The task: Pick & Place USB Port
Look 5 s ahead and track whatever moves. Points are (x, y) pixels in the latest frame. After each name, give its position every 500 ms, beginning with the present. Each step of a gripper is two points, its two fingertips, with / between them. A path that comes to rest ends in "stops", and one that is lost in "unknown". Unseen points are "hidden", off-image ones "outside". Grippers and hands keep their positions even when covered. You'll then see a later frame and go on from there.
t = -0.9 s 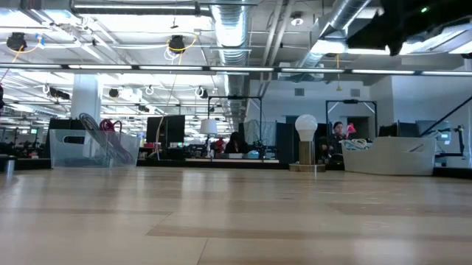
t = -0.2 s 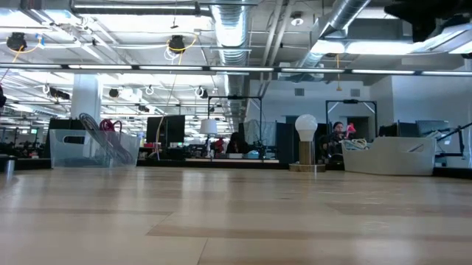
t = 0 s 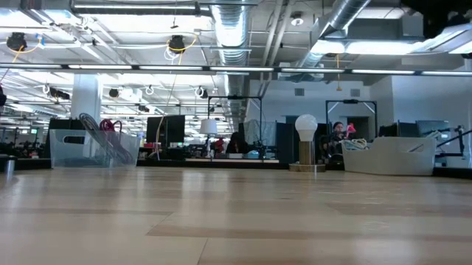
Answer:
robot's left gripper: outside outside outside outside outside outside outside (74, 3)/outside (73, 8)/outside (73, 13)/outside (75, 14)/outside
robot's right gripper: outside/(396, 3) outside outside outside/(405, 3) (397, 8)/(389, 19) (393, 17)/(383, 27) (384, 37)/(375, 46) (378, 55)/(369, 62) (379, 62)/(369, 69) stops

